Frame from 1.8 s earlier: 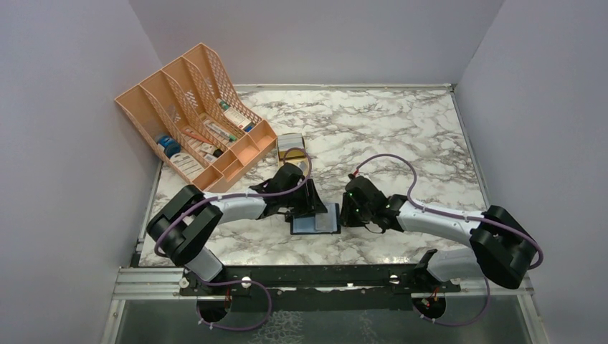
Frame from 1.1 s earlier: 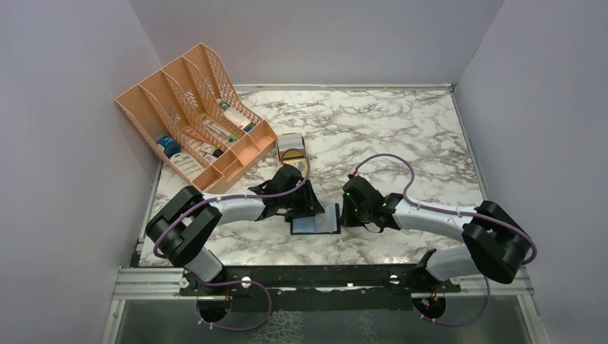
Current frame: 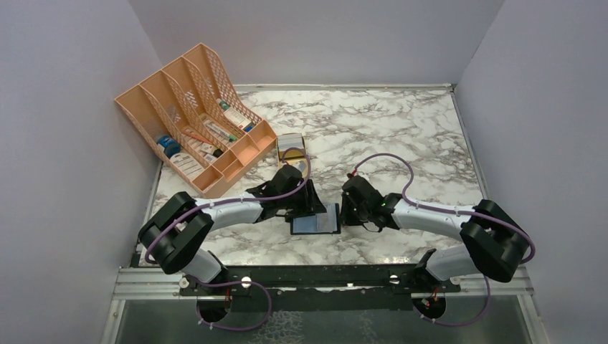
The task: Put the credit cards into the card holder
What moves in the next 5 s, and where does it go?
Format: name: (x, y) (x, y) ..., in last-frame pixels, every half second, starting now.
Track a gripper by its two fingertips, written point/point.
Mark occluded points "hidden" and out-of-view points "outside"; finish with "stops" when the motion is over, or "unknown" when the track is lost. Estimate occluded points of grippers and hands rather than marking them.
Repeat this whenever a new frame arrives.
robot's left gripper: (316, 213)/(325, 210) (318, 215)/(327, 212) (322, 213)/(330, 211) (303, 200)/(310, 198) (289, 212)/(295, 210) (287, 217)/(293, 214) (285, 176)/(294, 176) (289, 135)/(301, 144) (289, 135)/(298, 149) (286, 138)/(294, 151) (287, 140)/(294, 154)
robot's right gripper: (339, 220)/(343, 220) (340, 220)/(343, 220) (340, 220)/(343, 220) (325, 213)/(347, 213) (315, 217)/(340, 218) (320, 215)/(340, 214) (321, 213)/(345, 211) (325, 208)/(352, 206) (331, 201)/(358, 199) (336, 201)/(363, 199) (337, 200)/(364, 199)

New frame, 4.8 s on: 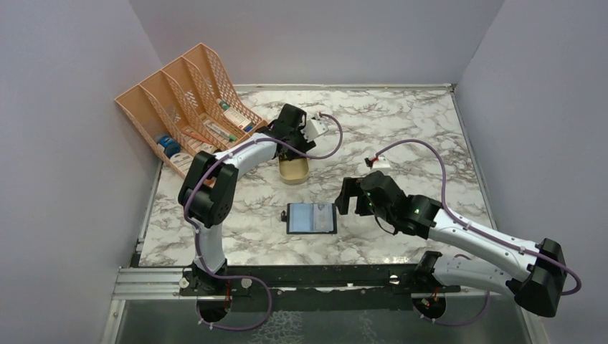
gold credit card with black stripe: hidden hidden hidden (295, 157) (295, 157) (296, 162) (300, 170) (304, 179) (303, 192) (301, 198) (309, 205)
robot's left gripper: (287, 137)/(294, 150) (286, 140)/(292, 152) (287, 140)/(292, 150) (289, 141)/(292, 147) (291, 146)/(291, 146) (294, 143)/(294, 143) (292, 158)/(292, 158) (300, 178)/(300, 178) (298, 192)/(298, 192) (298, 196)/(298, 196) (289, 204)/(297, 201)
robot's right gripper: (337, 200)/(364, 199) (337, 200)/(365, 198) (337, 200)/(365, 198) (337, 200)/(365, 198) (337, 200)/(364, 198) (328, 204)/(353, 203) (325, 201)/(338, 197) (323, 200)/(328, 198) (312, 202)/(318, 201) (309, 203)/(310, 203) (316, 209)/(317, 209)

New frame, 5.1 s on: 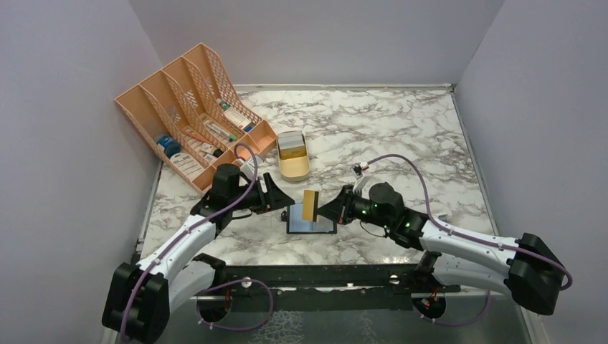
gold credit card with black stripe: (311, 206) (313, 213) (315, 211) (315, 212) (316, 213) (314, 215) (313, 217) (311, 218) (306, 218) stops
robot's left gripper: (284, 204)/(294, 201) (275, 207)/(287, 203) (277, 212)/(285, 210) stops
robot's right gripper: (317, 210)/(318, 210) (320, 215)/(321, 215) (321, 213)/(322, 214) (320, 214)/(321, 214) (323, 217)/(324, 217) (320, 218)/(321, 218) (320, 220)/(321, 220) (317, 221)/(318, 221) (313, 220)/(315, 221) (312, 217)/(321, 218) (307, 218)/(315, 219)

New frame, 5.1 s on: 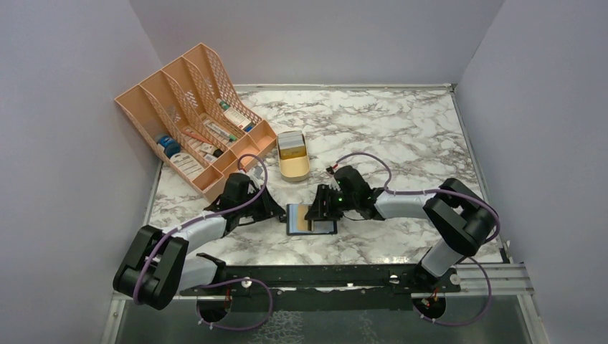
robot's left gripper: (283, 211)/(285, 211) (284, 213)/(285, 212) (285, 212)/(286, 212) (288, 205)/(290, 204) (286, 195)/(293, 193) (287, 207)/(295, 204) (288, 207)/(296, 204) (296, 208)/(303, 205) (300, 210)/(307, 207) (304, 206)/(311, 204) (308, 208)/(316, 206)
robot's right gripper: (306, 218)/(314, 219) (305, 219)/(309, 220) (303, 218)/(306, 217) (307, 215)/(313, 215) (304, 213)/(314, 213) (304, 216)/(307, 216) (306, 217)/(307, 217) (306, 217)/(307, 217) (306, 216)/(308, 216) (310, 214)/(313, 214) (316, 210)/(322, 210)

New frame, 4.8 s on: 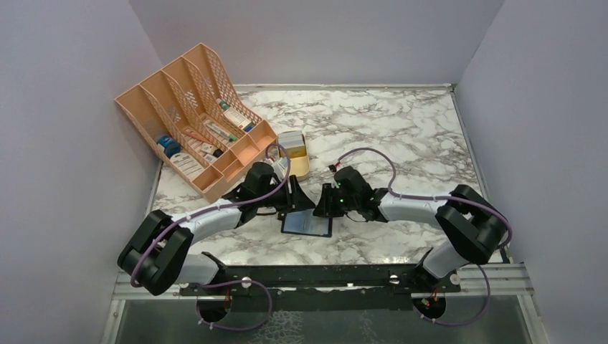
gold credit card with black stripe: (306, 220) (309, 220) (312, 220) (315, 220) stops
robot's left gripper: (307, 207)/(315, 205) (308, 209)/(313, 207) (307, 211)/(314, 209) (304, 207)/(312, 206) (291, 196)/(304, 196) (273, 155)/(291, 162) (285, 133)/(297, 148) (287, 138)/(294, 150) stops
robot's right gripper: (314, 213)/(319, 213) (319, 211)/(325, 211) (318, 214)/(325, 214) (321, 211)/(328, 210) (320, 205)/(329, 204) (311, 191)/(320, 189) (321, 195)/(330, 193) (324, 196)/(333, 194) stops

